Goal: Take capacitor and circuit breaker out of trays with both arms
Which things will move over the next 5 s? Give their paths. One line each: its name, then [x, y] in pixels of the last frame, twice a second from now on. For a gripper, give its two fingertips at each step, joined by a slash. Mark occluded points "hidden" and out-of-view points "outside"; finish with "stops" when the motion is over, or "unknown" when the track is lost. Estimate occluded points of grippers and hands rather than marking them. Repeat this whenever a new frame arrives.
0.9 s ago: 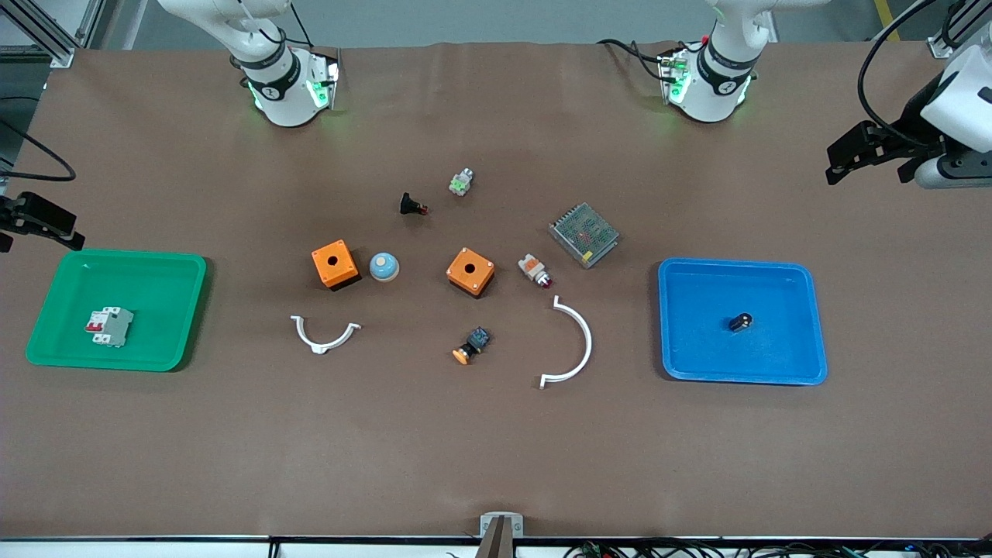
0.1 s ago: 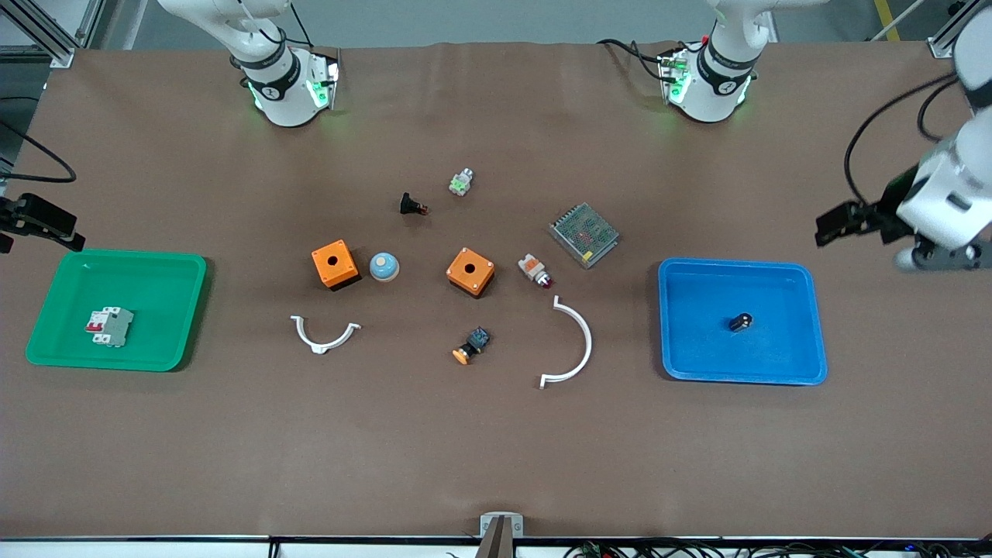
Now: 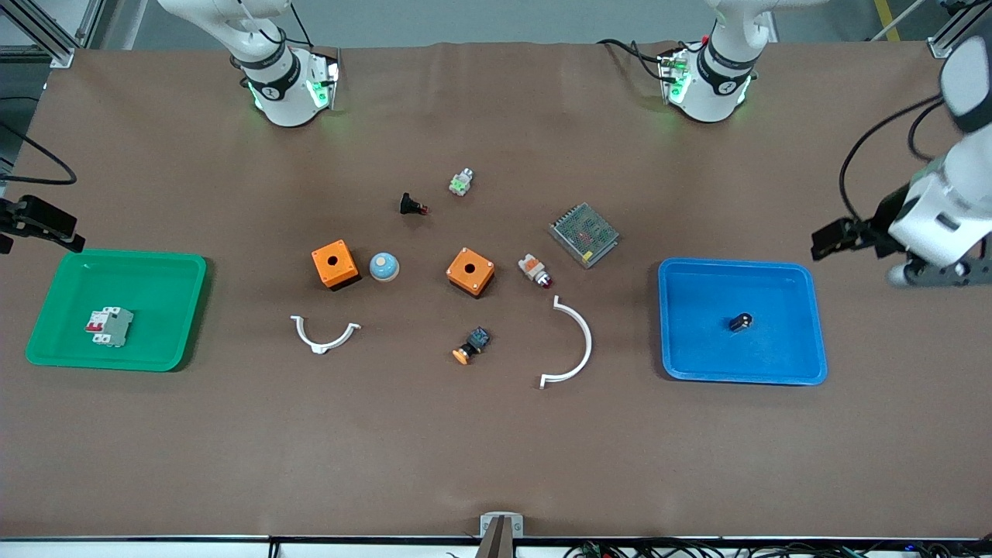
small black capacitor: [741, 322] [741, 322] [741, 322] [741, 322] [716, 323] [683, 325] [628, 327] [572, 330] hidden hidden [558, 338]
white and red circuit breaker: [110, 325] [110, 325] [110, 325] [110, 325] [110, 325] [110, 325] [110, 327] [109, 321] [146, 297] [267, 296] [348, 305]
robot's left gripper: [815, 258]/[873, 255] [763, 307]/[808, 304] [734, 328]/[765, 326] [729, 326]/[753, 325] [729, 327]/[744, 326] [714, 339]/[730, 340] [619, 335]/[635, 336] [558, 342]/[574, 342] [542, 340]/[561, 339] [577, 357]/[624, 349] [703, 341]/[758, 322]
robot's right gripper: [12, 248]/[79, 247] outside/[64, 257] [31, 297]/[85, 300] [46, 320]/[94, 317] [60, 324]/[104, 322] [76, 326]/[112, 324] [90, 325]/[107, 325] [84, 328]/[103, 327] [125, 296]/[146, 294] [249, 294]/[269, 295] [341, 301]/[360, 303]

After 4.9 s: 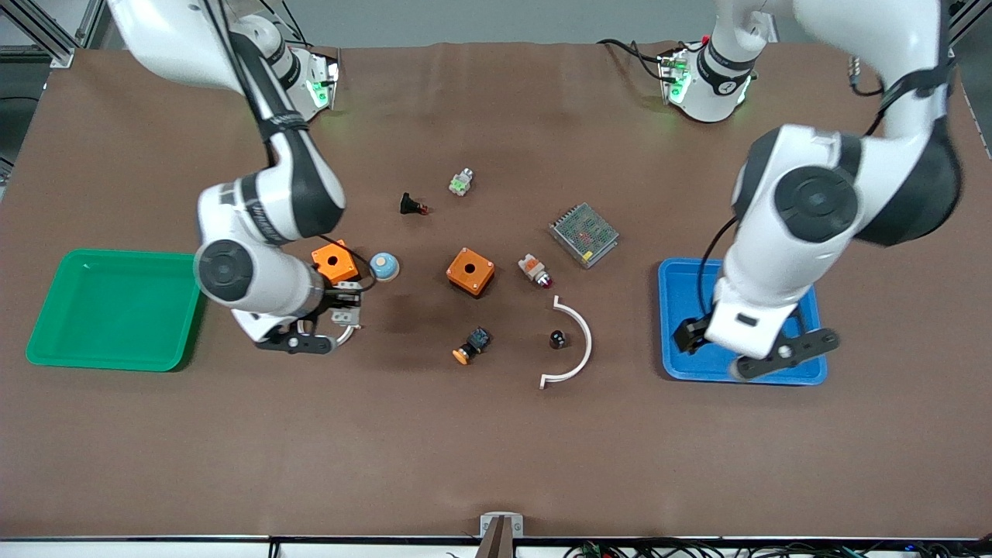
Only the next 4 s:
white and red circuit breaker: [346, 304] [363, 309] [381, 315] [391, 318] stops
robot's left gripper: [688, 350]/[741, 331] [769, 280]/[833, 265] [850, 220]/[916, 213] [845, 186]/[911, 181] [840, 180]/[907, 176] [833, 176]/[901, 173] [833, 179]/[901, 176] stops
robot's right gripper: [330, 301]/[349, 302] [373, 307]/[391, 310] [378, 313]/[394, 316] [353, 285]/[392, 290] [266, 193]/[317, 199] [159, 185]/[212, 187] [67, 209]/[128, 211] [54, 232]/[116, 236] [72, 230]/[131, 234]

